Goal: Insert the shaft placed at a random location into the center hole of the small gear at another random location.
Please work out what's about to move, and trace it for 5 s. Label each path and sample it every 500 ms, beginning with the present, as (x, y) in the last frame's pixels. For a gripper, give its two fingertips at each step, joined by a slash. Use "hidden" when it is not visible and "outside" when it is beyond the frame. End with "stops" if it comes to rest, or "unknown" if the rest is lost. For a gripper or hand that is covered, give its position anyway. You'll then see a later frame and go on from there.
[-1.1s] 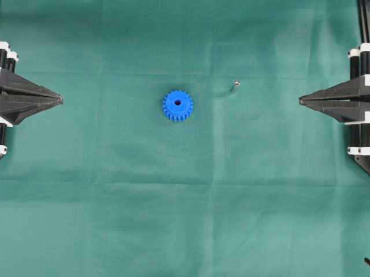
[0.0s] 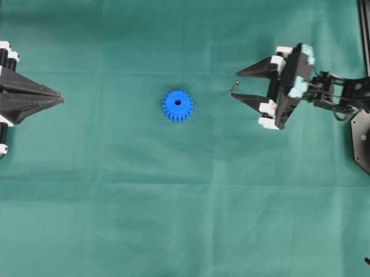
small metal shaft: (235, 86) (235, 85) (236, 83) (234, 79) (211, 86) (179, 88) (174, 94) (175, 97) (175, 98) stops
robot's right gripper: (233, 95)/(242, 70) (234, 86)/(240, 72) (235, 84)/(239, 76) (238, 77)/(242, 68) (200, 86)/(203, 76) (170, 89)/(173, 79) (170, 96)/(173, 86) (170, 95)/(173, 86) (172, 95)/(175, 85) (173, 101)/(175, 91) (173, 101)/(175, 92)

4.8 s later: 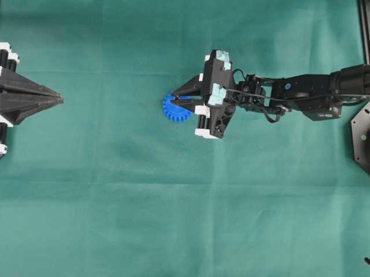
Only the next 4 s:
robot's right gripper: (173, 101)/(175, 91) (173, 103)/(175, 94) (174, 104)/(177, 95) (174, 105)/(177, 95) (170, 116)/(179, 87) (171, 107)/(179, 73) (211, 118)/(217, 83) (262, 119)/(265, 83) (264, 119)/(267, 83)

